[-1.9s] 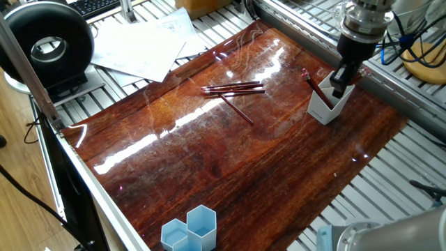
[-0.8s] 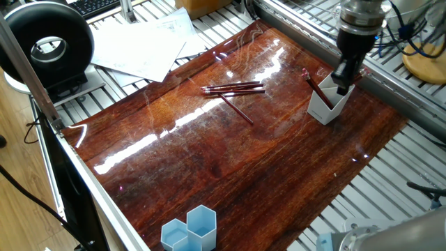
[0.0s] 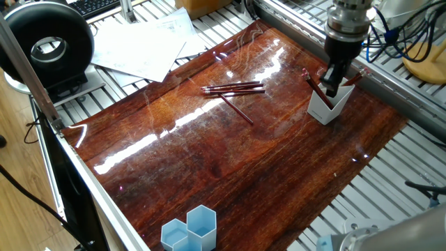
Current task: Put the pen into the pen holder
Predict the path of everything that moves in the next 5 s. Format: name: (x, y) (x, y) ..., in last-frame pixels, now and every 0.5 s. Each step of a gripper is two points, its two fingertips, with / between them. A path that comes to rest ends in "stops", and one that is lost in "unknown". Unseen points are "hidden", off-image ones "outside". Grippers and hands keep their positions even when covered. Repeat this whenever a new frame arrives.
gripper: (329, 95)/(330, 95) (329, 96)/(329, 95) (333, 98)/(333, 98) (327, 97)/(327, 97) (316, 96)/(316, 96) (282, 80)/(282, 80) (275, 79)/(275, 79) (269, 76)/(270, 76) (239, 69)/(240, 68) (238, 69)/(241, 60) (247, 67)/(249, 57)

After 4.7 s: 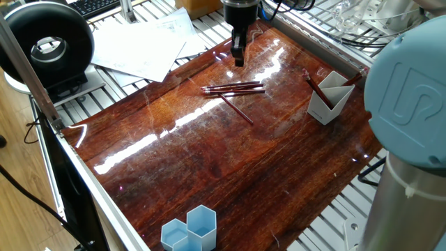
gripper: (239, 69)/(241, 60) (250, 66)/(251, 56) (264, 63)/(263, 52) (265, 63)/(264, 53) (265, 66)/(264, 55) (267, 68)/(266, 56) (248, 84)/(249, 72) (241, 93)/(241, 83) (236, 94)/(237, 84) (232, 93)/(233, 84) (230, 94)/(231, 85)

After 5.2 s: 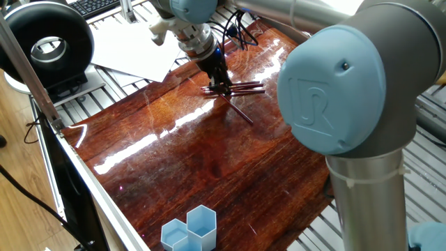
dark red pencil: (234, 93) (234, 93) (234, 93) (234, 93) (234, 93) (234, 94) (236, 94) (240, 81) (250, 70) (254, 73) (262, 69)
gripper: (229, 94)/(230, 86) (228, 96)/(229, 88) (227, 97)/(228, 90) (226, 97)/(227, 90) (225, 96)/(226, 89) (224, 97)/(224, 90) (223, 95)/(223, 95) (228, 81)/(228, 81) (242, 65)/(242, 65) (242, 68)/(243, 67) (231, 64)/(231, 64)

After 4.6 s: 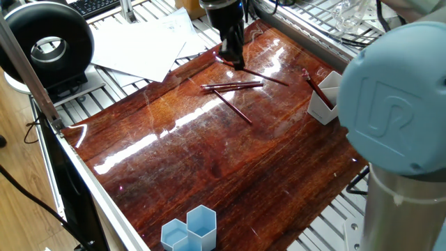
dark red pencil: (255, 73) (263, 68) (272, 62) (280, 58) (289, 53) (297, 51) (306, 49) (315, 47) (319, 47) (326, 54) (323, 53)
gripper: (240, 68)/(241, 67) (229, 64)/(229, 64) (255, 57)/(255, 57) (274, 51)/(274, 51) (279, 47)/(279, 47) (300, 43)/(300, 43) (302, 41)/(303, 41) (303, 37)/(303, 36) (312, 41)/(312, 40) (319, 47)/(319, 47) (314, 44)/(315, 44)

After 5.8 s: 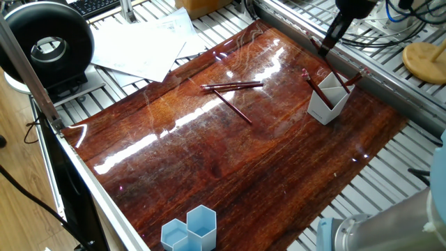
dark red pencil: (330, 65) (332, 70) (332, 70) (333, 70) (335, 69) (336, 61) (339, 57) (336, 57) (325, 57) (321, 59) (319, 62)
gripper: (320, 53)/(320, 53) (321, 59)/(321, 59) (323, 59)/(323, 59) (324, 59)/(324, 59) (327, 60)/(327, 60) (330, 56)/(330, 56) (337, 52)/(337, 51) (330, 46)/(330, 45) (320, 47)/(320, 47) (315, 50)/(315, 50) (315, 54)/(315, 54)

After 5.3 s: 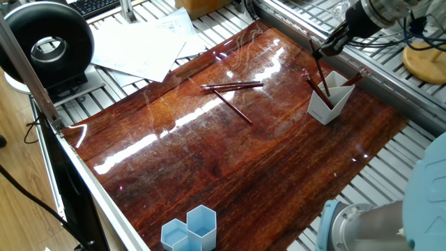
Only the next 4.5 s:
dark red pencil: (318, 64) (317, 67) (316, 69) (316, 73) (316, 77) (318, 86) (320, 91) stops
gripper: (315, 56)/(315, 56) (314, 59)/(314, 59) (313, 63)/(313, 63) (313, 66)/(313, 65) (313, 70)/(313, 70) (316, 80)/(321, 75) (329, 83)/(332, 80) (355, 78)/(356, 78) (372, 72)/(372, 72) (374, 71)/(374, 70)

